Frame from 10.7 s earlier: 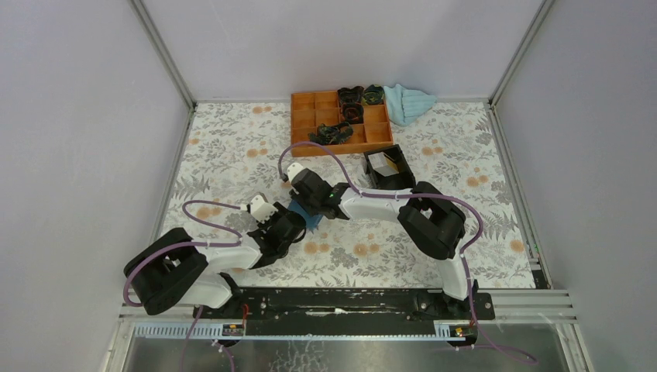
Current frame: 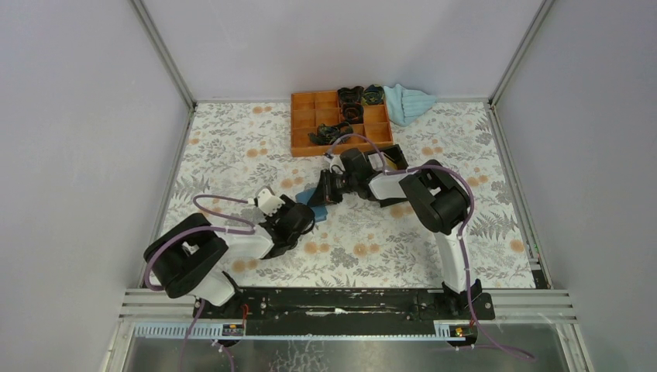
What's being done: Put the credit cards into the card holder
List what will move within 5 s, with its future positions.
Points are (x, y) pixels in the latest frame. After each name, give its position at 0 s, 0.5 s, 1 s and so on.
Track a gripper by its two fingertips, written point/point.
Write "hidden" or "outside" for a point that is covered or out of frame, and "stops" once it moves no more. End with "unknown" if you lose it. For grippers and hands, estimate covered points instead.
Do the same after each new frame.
robot's right gripper: (309, 205)/(311, 205) (310, 204)/(311, 205) (310, 203)/(312, 204) (309, 201)/(311, 201) (308, 199)/(310, 199) (314, 190)/(318, 189) (324, 194)/(330, 192) (315, 193)/(321, 190) (317, 198)/(324, 194) stops

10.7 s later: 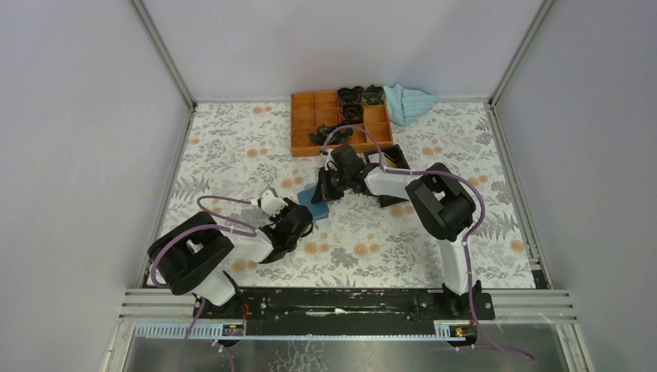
robot's right gripper: (314, 201)/(314, 201) (315, 201)/(315, 201) (315, 200)/(315, 200) (315, 197)/(317, 198) (316, 197)/(319, 198) (320, 194)/(322, 195) (322, 193)/(323, 194) (322, 190)/(323, 190) (320, 189)/(321, 189) (324, 196)/(326, 196) (323, 198)/(326, 197)

